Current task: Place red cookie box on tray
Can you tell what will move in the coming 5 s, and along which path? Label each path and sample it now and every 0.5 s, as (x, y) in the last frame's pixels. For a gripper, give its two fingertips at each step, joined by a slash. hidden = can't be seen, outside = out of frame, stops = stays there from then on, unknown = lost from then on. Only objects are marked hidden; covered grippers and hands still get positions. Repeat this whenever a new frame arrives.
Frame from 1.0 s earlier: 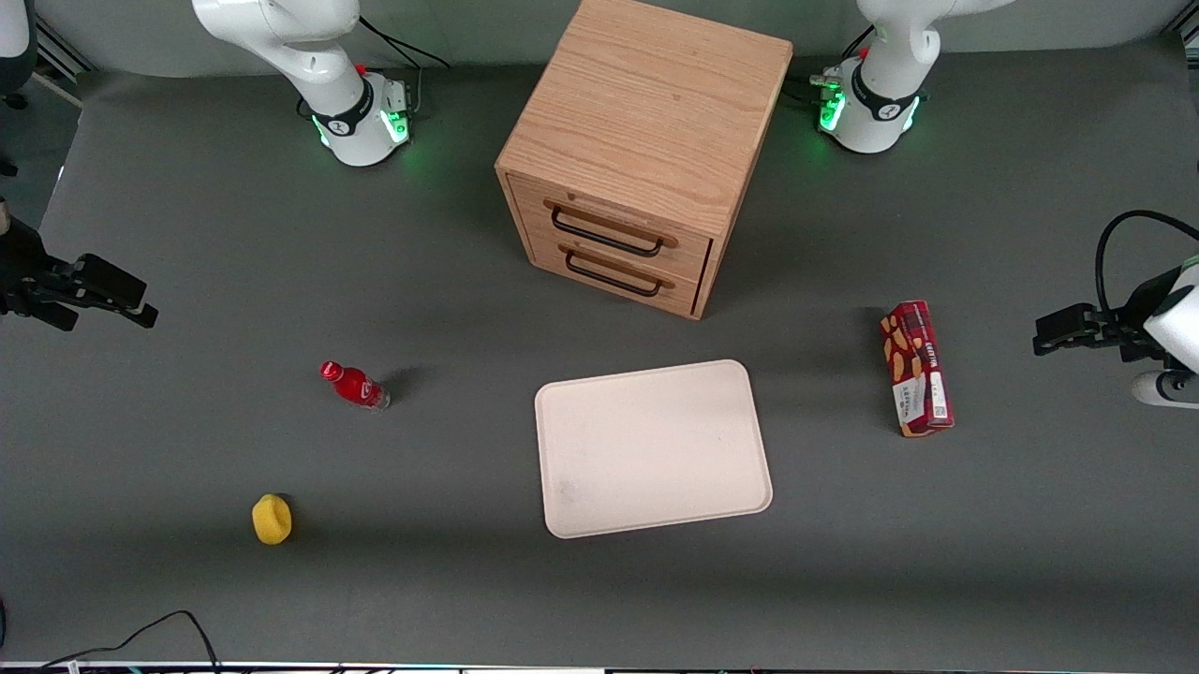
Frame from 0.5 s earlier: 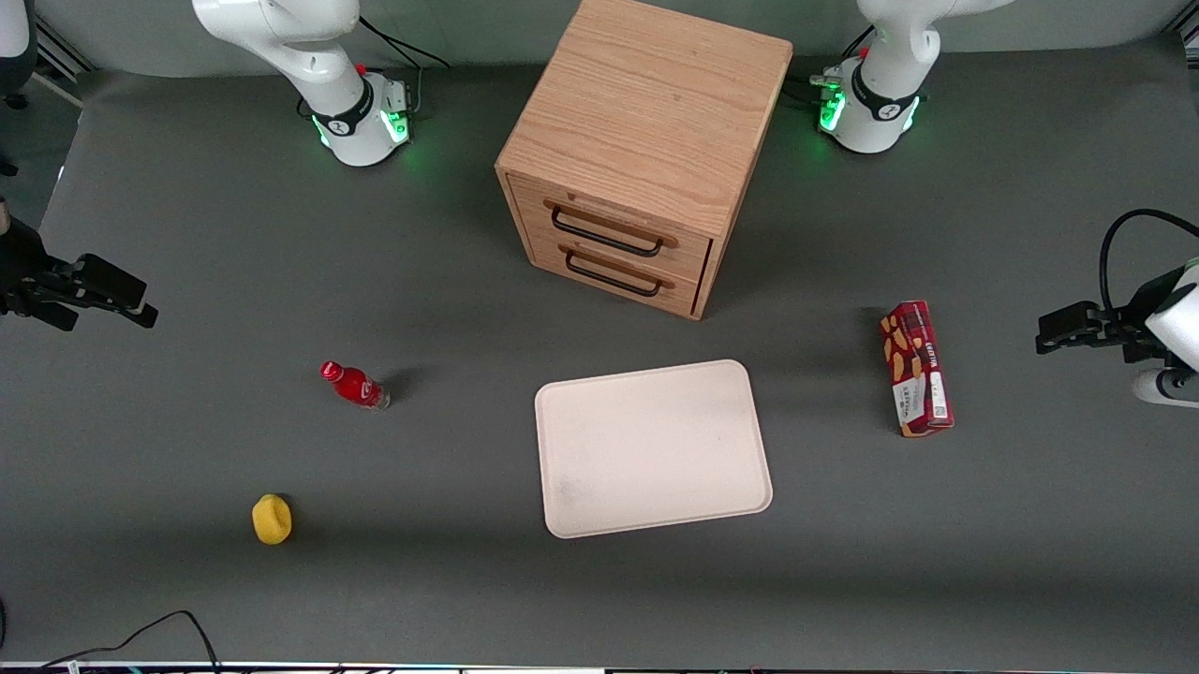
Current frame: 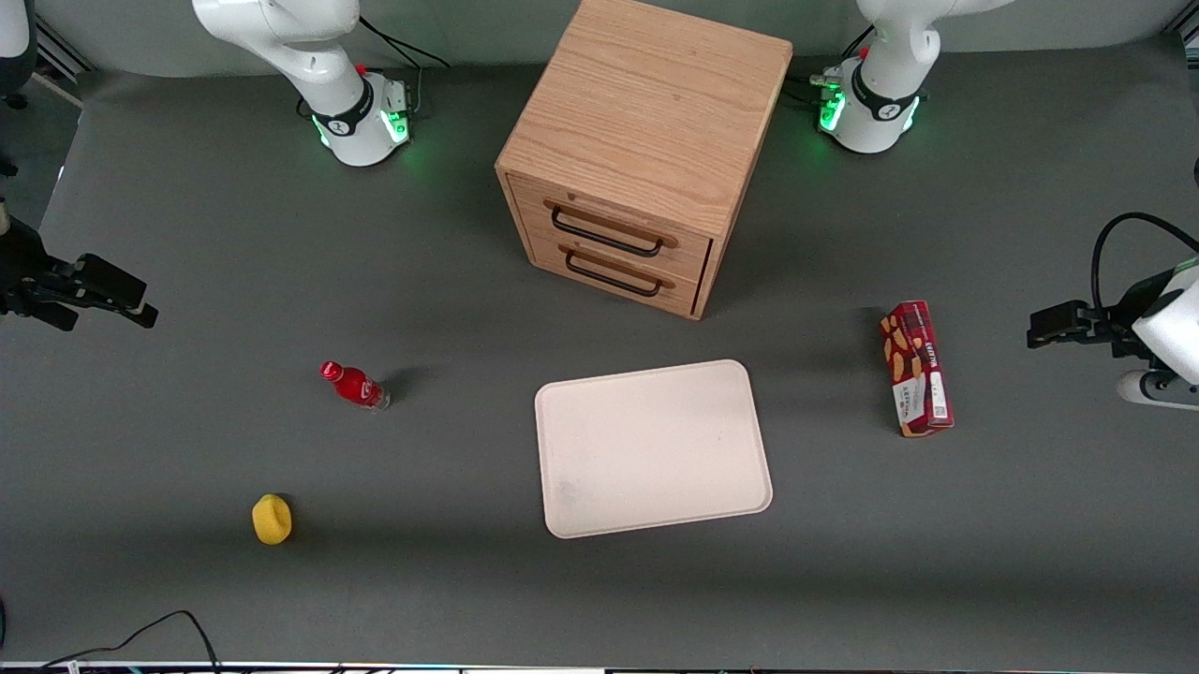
red cookie box: (916, 369) (916, 369) (916, 369) (916, 369) (916, 369) (916, 370) (893, 379) (813, 407) (761, 421) (737, 433) (738, 436)
gripper: (1031, 341)/(1110, 349) (1026, 343)/(1103, 351) (1011, 346)/(1084, 355) (959, 375)/(1020, 381) (924, 388)/(976, 389) (916, 382)/(943, 383) (924, 388)/(930, 388) (839, 427)/(844, 427) (764, 433)/(769, 433) (741, 447)/(746, 446) (729, 454)/(766, 448)

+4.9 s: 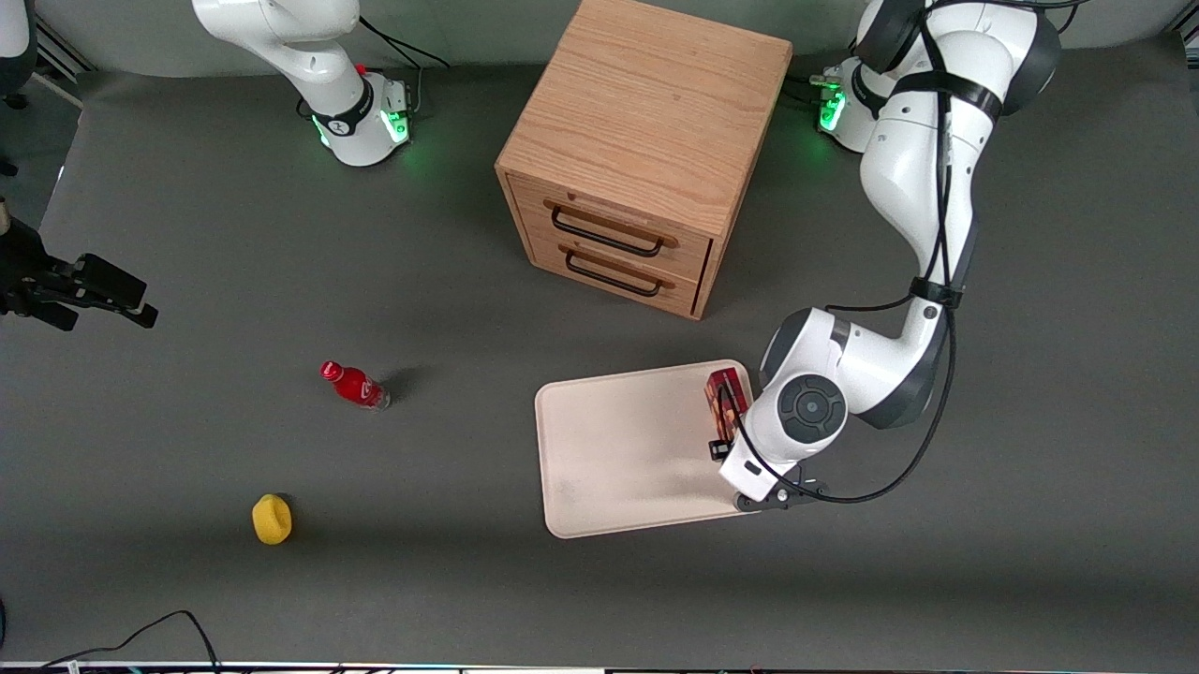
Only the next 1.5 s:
gripper: (730, 455)/(760, 449) (779, 438)/(838, 426) (913, 394)/(985, 389) (1043, 297)/(1128, 296)

